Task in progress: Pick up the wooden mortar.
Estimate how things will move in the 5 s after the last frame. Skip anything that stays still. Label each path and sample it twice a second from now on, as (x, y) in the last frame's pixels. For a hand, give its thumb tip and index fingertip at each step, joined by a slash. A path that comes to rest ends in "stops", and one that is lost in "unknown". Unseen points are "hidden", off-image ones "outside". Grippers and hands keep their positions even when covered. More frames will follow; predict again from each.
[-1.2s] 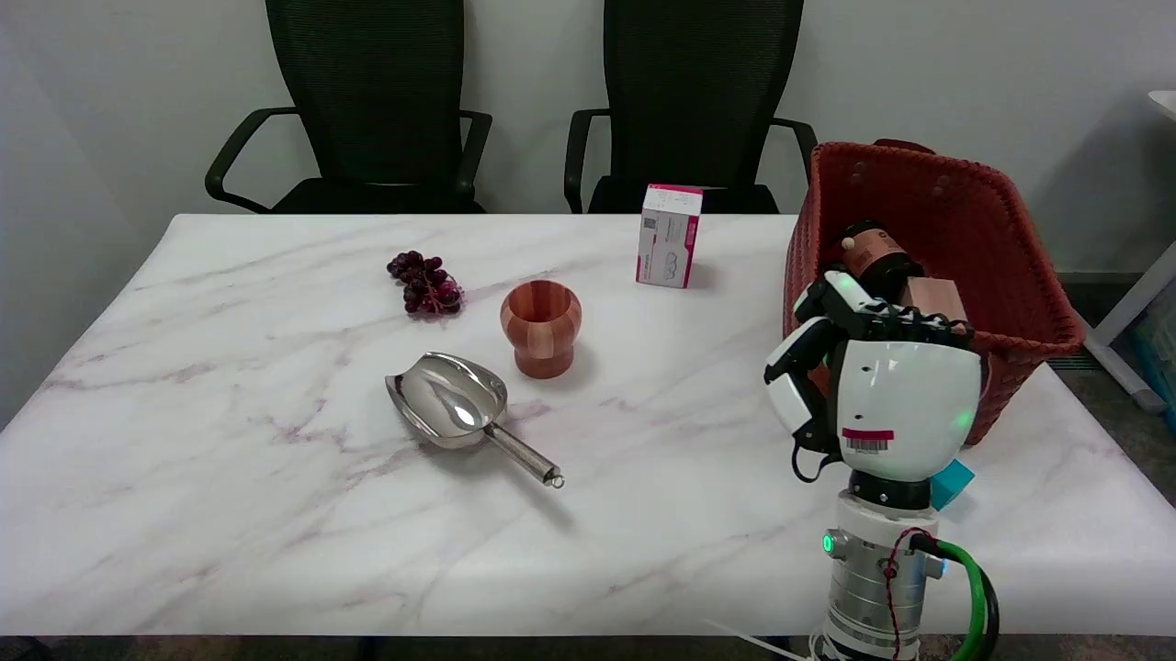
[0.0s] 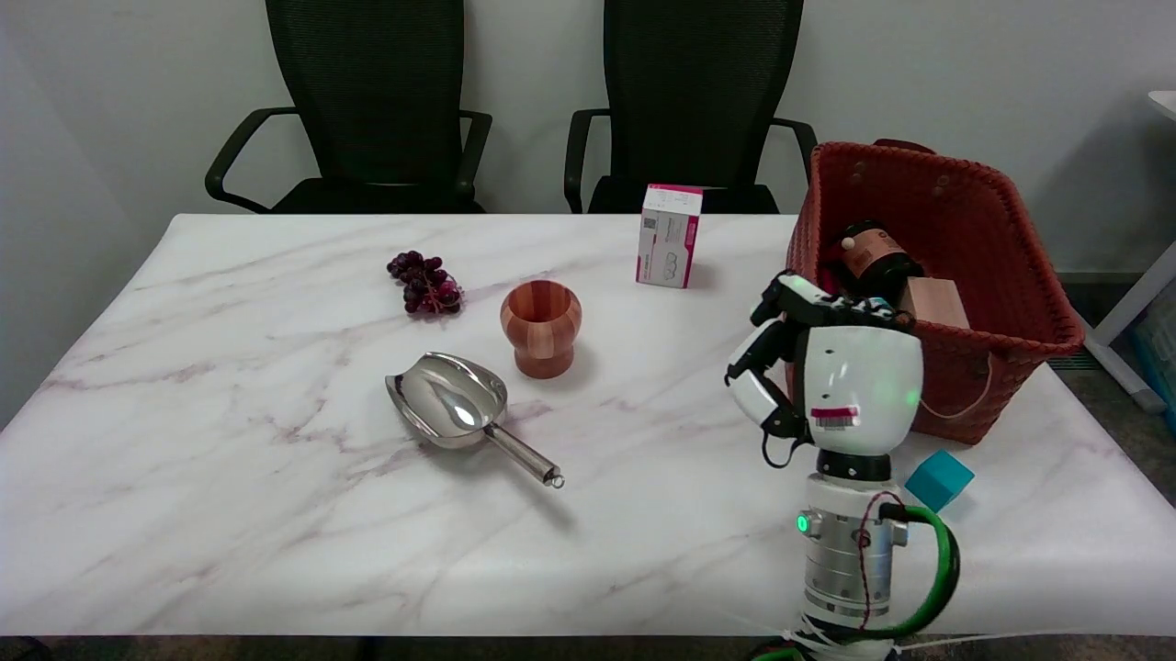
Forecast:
white five-fingered robot hand: (775, 323)/(755, 318) (722, 317)/(718, 273) (672, 313)/(688, 240) (619, 318)/(673, 218) (561, 340)/(646, 217) (534, 356)/(607, 229) (519, 352)/(590, 242) (503, 344)/(578, 249) (487, 338)/(569, 250) (484, 335)/(557, 256) (488, 335)/(543, 266)

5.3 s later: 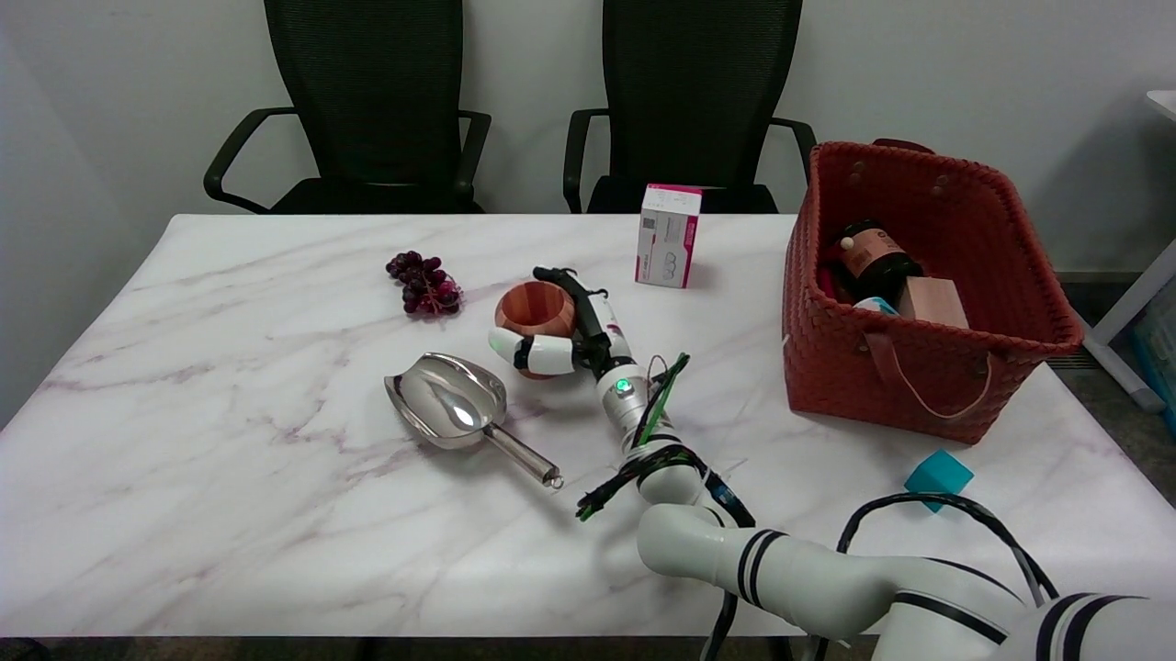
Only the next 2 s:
brown wooden mortar: (535, 329) (535, 330) (535, 332) (542, 315) (563, 263)
white five-fingered robot hand: (491, 334)/(535, 272) (491, 334)/(538, 277) (492, 334)/(541, 282) (497, 315)/(548, 265) (514, 271)/(555, 211)

